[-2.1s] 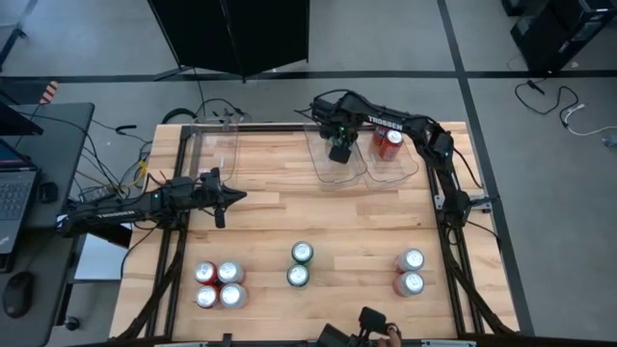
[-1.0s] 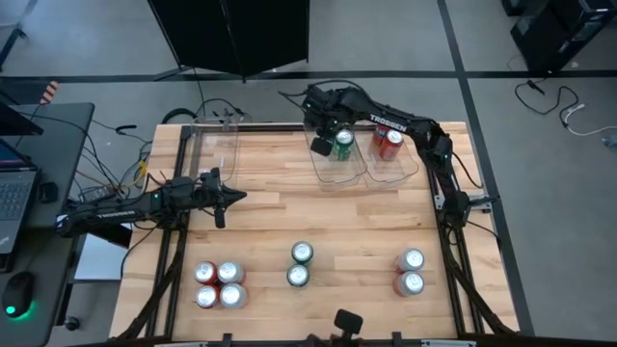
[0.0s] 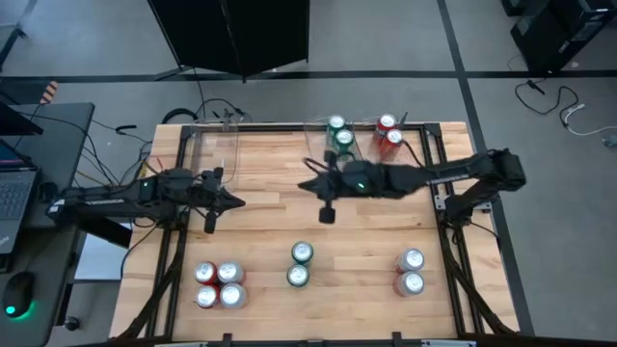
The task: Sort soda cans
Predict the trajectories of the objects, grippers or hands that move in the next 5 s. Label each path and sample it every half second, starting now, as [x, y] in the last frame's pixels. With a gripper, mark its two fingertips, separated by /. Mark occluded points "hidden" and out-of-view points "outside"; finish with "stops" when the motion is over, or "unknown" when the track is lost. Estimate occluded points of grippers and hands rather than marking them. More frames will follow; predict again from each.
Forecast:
silver and pink can: [231, 274] [231, 274] [231, 274] [231, 274] [231, 274] [231, 274] [231, 274] hidden hidden hidden [214, 134]
robot's left gripper: [246, 204]/[246, 204] [247, 224]/[247, 224] [229, 254]/[229, 254] [222, 270]/[223, 276] [228, 269]/[233, 288] [224, 263]/[230, 282] [224, 261]/[232, 283] [227, 260]/[234, 281] [237, 234]/[244, 251] [231, 166]/[245, 177] [202, 129]/[219, 134]
robot's right gripper: [299, 186]/[299, 186] [312, 220]/[312, 218] [313, 237]/[313, 227] stops

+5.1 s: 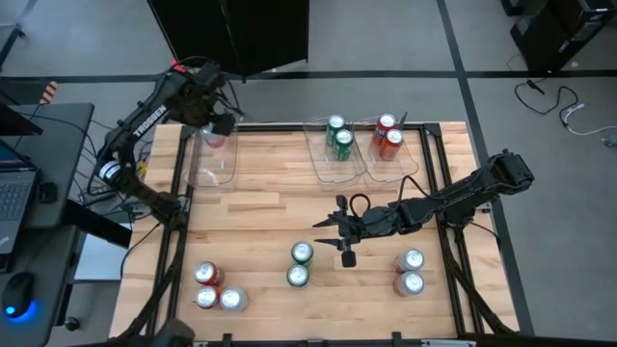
silver and pink can: [214, 134] [224, 135] stops
clear plastic bin: [213, 154] [220, 156] [230, 158] stops
robot's left gripper: [202, 127]/[219, 132] [226, 136]/[241, 139] [219, 124]/[233, 130] [219, 128]/[232, 135] [220, 126]/[236, 134] [214, 120]/[231, 132] [210, 123]/[226, 136] [213, 127]/[229, 141] [236, 158]/[241, 171] [250, 211]/[250, 221] [239, 263]/[239, 273]

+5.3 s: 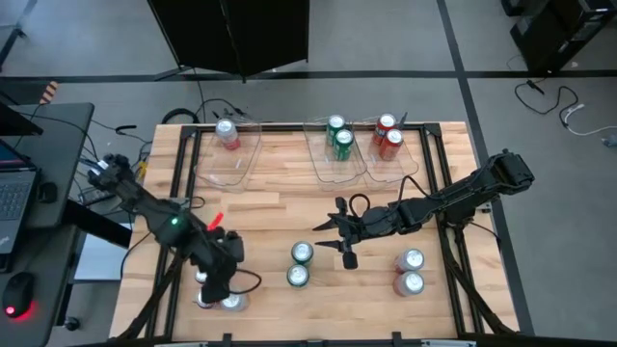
silver and pink can: [234, 299] hidden [234, 299] [234, 299] [232, 300] [231, 299] hidden hidden hidden hidden [215, 141]
robot's left gripper: [229, 272]/[229, 282] [228, 290]/[232, 303] [238, 294]/[243, 310] [237, 302]/[241, 313] [232, 294]/[239, 316] [229, 285]/[237, 311] [227, 285]/[233, 312] [233, 277]/[235, 297] [238, 236]/[245, 254] [225, 172]/[238, 183] [208, 138]/[222, 148]

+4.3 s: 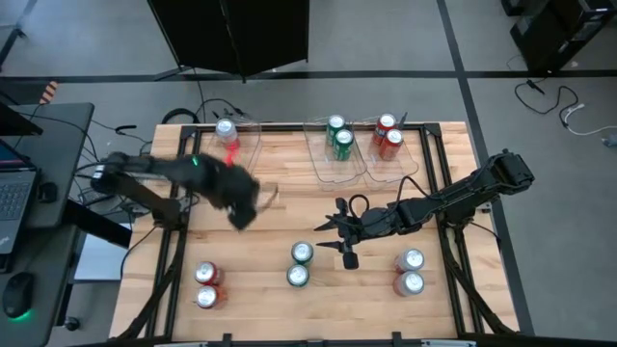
robot's left gripper: [229, 195]/[242, 209] [215, 146]/[229, 157] [210, 136]/[224, 146] [204, 145]/[217, 154] [204, 142]/[218, 151] [200, 139]/[217, 152] [201, 138]/[218, 150] [213, 141]/[225, 156] [213, 179]/[215, 185] [215, 186]/[215, 186] [243, 184]/[243, 184]

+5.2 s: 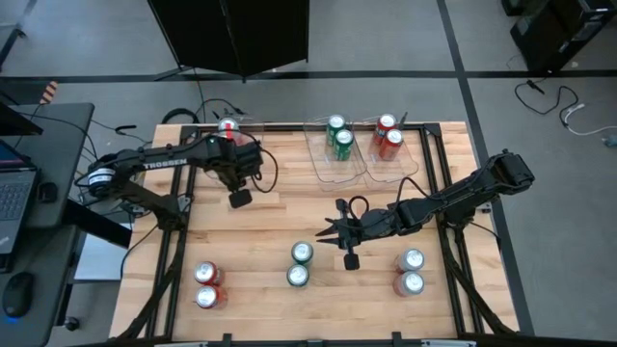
green can: [303, 254] [303, 254] [303, 254] [303, 254] [303, 253] [302, 247] [300, 217] [311, 152] [315, 147] [319, 143] [321, 140]
robot's left gripper: [241, 185]/[241, 185] [273, 180]/[273, 180] [279, 211]/[279, 211] [276, 225]/[276, 225] stops
robot's right gripper: [317, 241]/[317, 237] [317, 243]/[317, 236] [319, 255]/[319, 237] [302, 262]/[305, 241] [296, 261]/[300, 238] [299, 256]/[302, 236] [293, 217]/[299, 202] [308, 142]/[320, 133] [312, 128]/[324, 121] [310, 132]/[323, 125] [300, 122]/[317, 110]

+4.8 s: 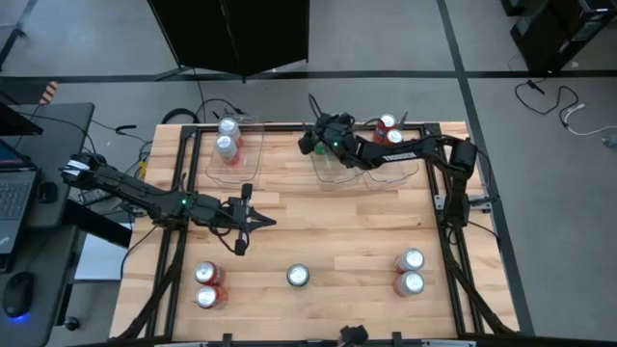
green can: [298, 276] [298, 276] [298, 276] [299, 274] [302, 270] [307, 269] [315, 269] [316, 266] [297, 254] hidden hidden
robot's right gripper: [304, 124]/[320, 115] [292, 170]/[300, 150] [301, 275]/[298, 249] [295, 291]/[292, 265] [292, 282]/[290, 262] [310, 278]/[304, 257] [325, 272]/[314, 255] [329, 267]/[318, 252] [307, 263]/[304, 243] [286, 270]/[281, 248] [292, 266]/[287, 248]

